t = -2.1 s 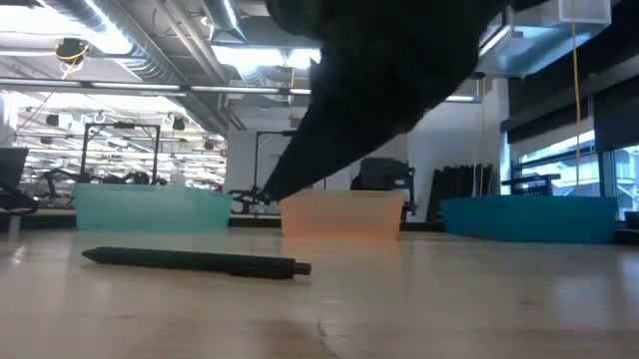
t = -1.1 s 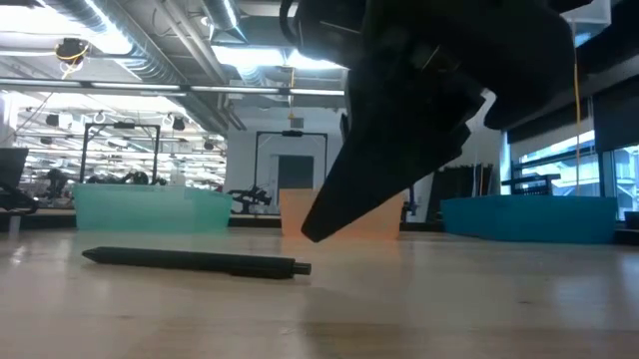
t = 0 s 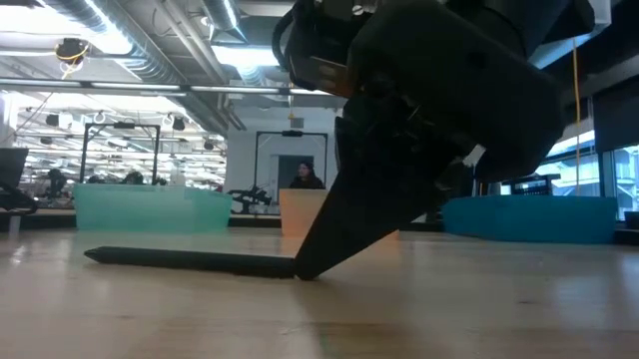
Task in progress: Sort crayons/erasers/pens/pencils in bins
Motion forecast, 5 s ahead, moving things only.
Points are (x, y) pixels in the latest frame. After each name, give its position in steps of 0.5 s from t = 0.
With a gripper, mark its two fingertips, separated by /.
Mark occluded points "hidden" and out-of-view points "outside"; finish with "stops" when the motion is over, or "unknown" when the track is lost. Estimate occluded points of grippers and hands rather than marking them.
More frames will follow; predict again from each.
black pen: (198, 261) (178, 262) (167, 244) (157, 176) (171, 134) (188, 107) (181, 114) (166, 143) (158, 166) (158, 171) hidden
robot's left gripper: outside outside outside outside outside outside outside outside outside (172, 11)/(174, 9) (174, 34)/(176, 34)
robot's right gripper: (303, 285)/(306, 279) (304, 284)/(306, 282) (273, 262)/(275, 261) (217, 190)/(221, 190) (212, 144)/(215, 145) (216, 123)/(219, 124) (213, 123)/(215, 124) (198, 161)/(200, 161) (186, 185)/(189, 185) stops

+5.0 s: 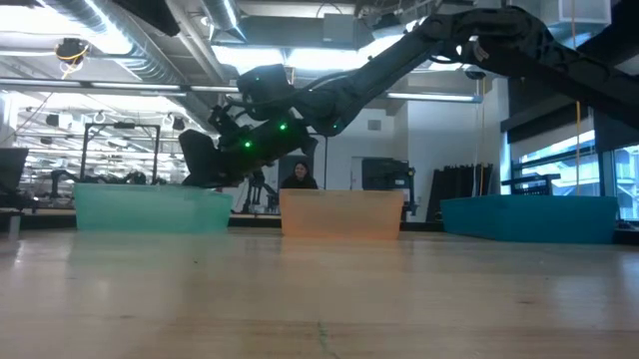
robot's left gripper: (174, 34)/(176, 34) (168, 38)/(171, 37) (146, 19)/(147, 15) (67, 10)/(56, 0) outside outside outside outside outside (98, 10)/outside (107, 8)/outside
robot's right gripper: (186, 185)/(189, 186) (185, 179)/(191, 180) (201, 135)/(205, 135) (245, 76)/(245, 79) outside outside outside outside outside outside outside

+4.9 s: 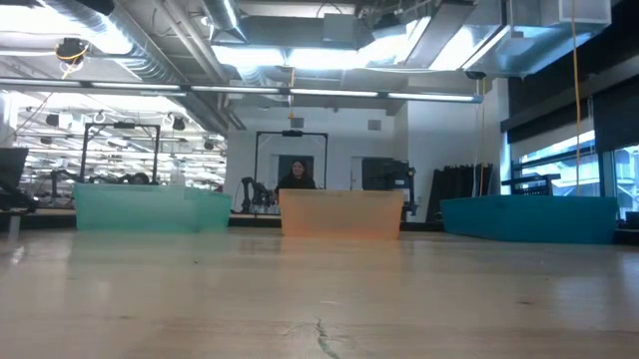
black pen: hidden hidden hidden hidden hidden hidden hidden (576, 192) (410, 132) (323, 72) (304, 58)
robot's left gripper: (106, 10)/outside outside (170, 27)/(158, 18) (176, 30)/(165, 22) (176, 30)/(166, 21) (176, 30)/(165, 21) (173, 29)/(162, 21) (173, 29)/(162, 21) (176, 28)/(164, 20) (216, 3)/outside (243, 11)/(235, 8)
robot's right gripper: outside outside outside outside outside outside outside outside (473, 172)/(469, 170) (366, 115)/(365, 115) (340, 101)/(340, 102)

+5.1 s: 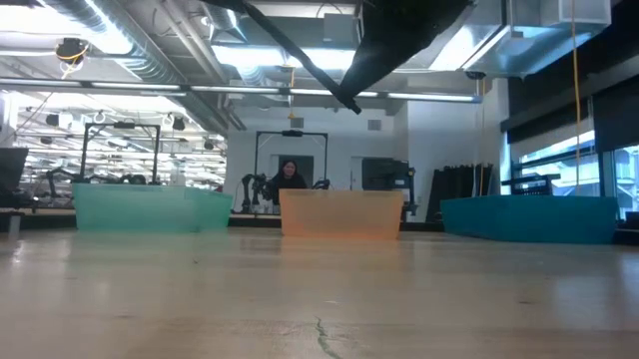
black pen: (303, 57) (302, 56) (302, 56) (302, 56) (302, 56) (302, 57) (302, 58) (299, 67) (270, 79) (223, 112) (176, 160)
robot's left gripper: (246, 10)/(238, 7) (255, 10)/(247, 5) (271, 28)/(261, 26) (279, 18)/(271, 15) (278, 19)/(270, 16) (278, 19)/(270, 17) (275, 18)/(273, 18) (272, 26)/(271, 26) (259, 42)/(258, 42) (208, 87)/(209, 88) (176, 129)/(177, 130)
robot's right gripper: (340, 101)/(340, 102) (339, 100)/(339, 101) (336, 98)/(336, 99) (336, 98)/(336, 99) (336, 98)/(336, 99) (336, 98)/(336, 99) (337, 98)/(337, 99) (339, 98)/(337, 100) (375, 122)/(372, 123) stops

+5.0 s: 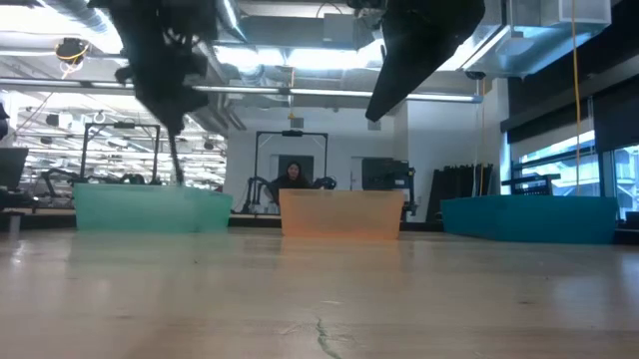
black pen: (176, 160) (168, 180) (162, 190) hidden hidden hidden hidden hidden hidden hidden hidden
robot's left gripper: (176, 129)/(177, 130) (169, 165)/(170, 166) (162, 174)/(165, 176) (161, 175)/(166, 179) (167, 172)/(171, 174) (147, 106)/(141, 102) outside outside outside outside outside
robot's right gripper: (370, 121)/(371, 122) (368, 120)/(369, 121) (364, 118)/(366, 119) (361, 115)/(363, 117) (361, 115)/(363, 117) (354, 111)/(357, 113) (346, 105)/(350, 109) outside/(266, 13) outside/(239, 11) stops

